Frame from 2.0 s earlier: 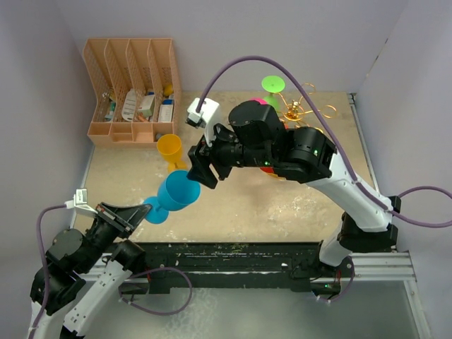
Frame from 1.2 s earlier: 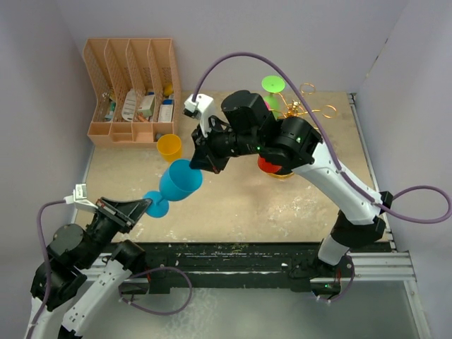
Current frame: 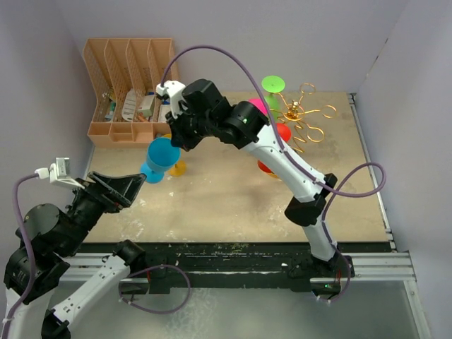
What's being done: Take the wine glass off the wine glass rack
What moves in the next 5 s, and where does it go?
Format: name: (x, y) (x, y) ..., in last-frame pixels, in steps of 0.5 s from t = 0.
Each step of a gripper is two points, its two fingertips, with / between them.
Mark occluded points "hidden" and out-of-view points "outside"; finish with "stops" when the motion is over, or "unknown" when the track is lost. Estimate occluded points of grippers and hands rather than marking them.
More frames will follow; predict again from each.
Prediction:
blue wine glass: (160, 158) (141, 160) (176, 164) (194, 144) (197, 145) (196, 143) stops
robot's left gripper: (131, 177)/(144, 174) (131, 177)/(143, 176) (131, 175)/(143, 176) (132, 174)/(145, 175) (134, 174)/(147, 175) (135, 174)/(148, 175) (136, 175)/(150, 175) (140, 168)/(155, 169) (152, 125)/(170, 118) (134, 135)/(147, 126) (145, 141)/(157, 134)
robot's right gripper: (172, 143)/(172, 143) (154, 146)/(154, 146) (203, 156)/(203, 156) (204, 132)/(204, 132) (208, 132)/(208, 132) (207, 133)/(207, 133) (200, 131)/(206, 128) (207, 102)/(215, 99) (233, 113)/(250, 110) (277, 135)/(289, 141) (277, 143)/(286, 152)

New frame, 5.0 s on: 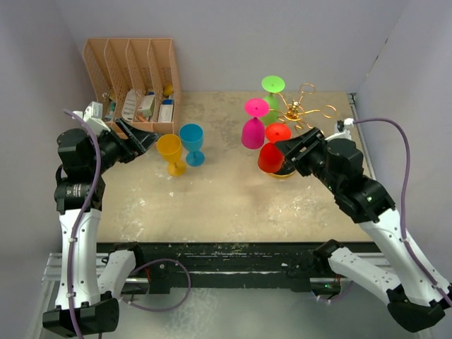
red wine glass: (273, 149) (273, 149) (275, 149) (286, 150) (285, 145) (283, 142) (282, 139) (273, 140) (257, 144) (212, 160) (214, 153)
robot's left gripper: (145, 141)/(157, 134) (145, 140)/(158, 134) (146, 142)/(158, 135) (146, 142)/(159, 136) (147, 142)/(159, 136) (147, 142)/(159, 136) (149, 143)/(160, 137) (148, 143)/(160, 137) (149, 144)/(161, 138) (151, 148)/(162, 142) (144, 150)/(157, 143)
robot's right gripper: (277, 143)/(286, 152) (283, 134)/(288, 142) (282, 137)/(282, 138) (290, 139)/(290, 139) (289, 136)/(289, 136) (288, 132)/(288, 132) (290, 129)/(290, 129) (281, 126)/(281, 126) (270, 132)/(270, 132) (221, 153)/(221, 153) (216, 160)/(216, 160)

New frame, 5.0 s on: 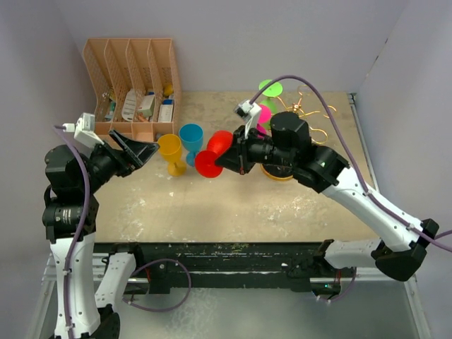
red wine glass: (215, 153) (220, 132) (201, 139) (193, 141) (193, 146) (196, 157) (195, 177) (196, 185) (196, 185) (183, 179) (169, 178)
robot's left gripper: (145, 151)/(157, 144) (157, 160)/(164, 149) (168, 170)/(170, 158) (173, 171)/(174, 165) (175, 169)/(175, 169) (173, 171)/(173, 171) (168, 188)/(168, 188) (167, 195)/(167, 195) (167, 194)/(167, 194) (150, 200)/(158, 193) (118, 222)/(131, 209)
robot's right gripper: (215, 162)/(215, 162) (209, 164)/(209, 164) (192, 179)/(192, 179) (185, 177)/(185, 177) (187, 180)/(190, 176) (215, 186)/(227, 173) (210, 178)/(223, 161) (215, 153)/(226, 137) (209, 174)/(216, 159) (200, 167)/(200, 167) (166, 161)/(166, 161)

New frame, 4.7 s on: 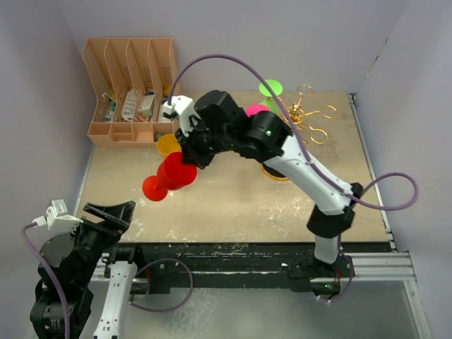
robot's left gripper: (122, 214)/(133, 202) (117, 225)/(131, 212) (119, 225)/(133, 212) (121, 225)/(134, 211) (121, 224)/(135, 210) (122, 223)/(135, 209) (138, 186)/(152, 176) (147, 154)/(161, 146) stops
robot's right gripper: (184, 160)/(184, 160) (173, 171)/(173, 171) (179, 163)/(179, 163) (180, 164)/(180, 164) (176, 166)/(182, 161) (175, 134)/(184, 128) (239, 111)/(250, 113) (264, 106)/(271, 112) (270, 112)/(276, 119) (267, 111)/(273, 118) (267, 113)/(268, 115)

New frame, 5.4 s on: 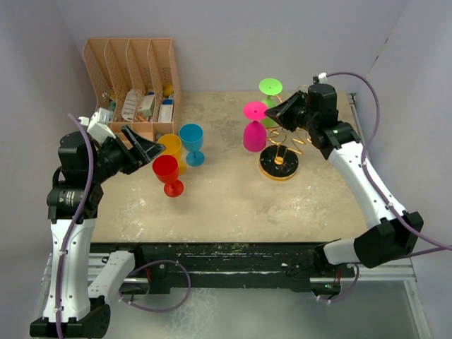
pink wine glass: (255, 128) (254, 128) (256, 128) (259, 129) (261, 131) (263, 133) (263, 129) (263, 124) (262, 119) (261, 117) (259, 116)
robot's right gripper: (267, 113)/(267, 113) (264, 109)/(265, 111) (261, 107)/(263, 109) (259, 106)/(260, 107) (264, 109)/(264, 109) (272, 112)/(272, 112) (280, 102)/(280, 102) (275, 102)/(275, 102) (277, 100)/(277, 100) (281, 100)/(281, 100) (274, 97)/(274, 97)

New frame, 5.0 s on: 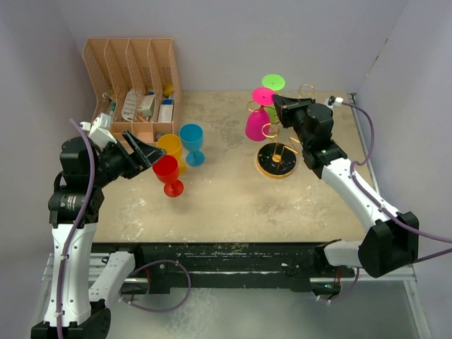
pink wine glass: (259, 116) (259, 115) (259, 113) (250, 110) (232, 110) (228, 124) (240, 140) (223, 150) (219, 149) (216, 149) (209, 151)
robot's left gripper: (152, 158)/(164, 151) (152, 160)/(165, 153) (152, 161)/(165, 153) (153, 163)/(165, 156) (153, 164)/(166, 156) (153, 167)/(164, 159) (159, 168)/(168, 160) (172, 171)/(175, 161) (175, 176)/(177, 168) (178, 178)/(179, 169) (180, 178)/(181, 171)
robot's right gripper: (275, 97)/(275, 97) (278, 95)/(278, 95) (277, 93)/(277, 93) (266, 90)/(266, 90) (239, 88)/(239, 88) (200, 135)/(200, 135) (231, 156)/(231, 156) (201, 191)/(201, 191) (197, 186)/(197, 186) (190, 190)/(190, 190) (181, 193)/(181, 193)

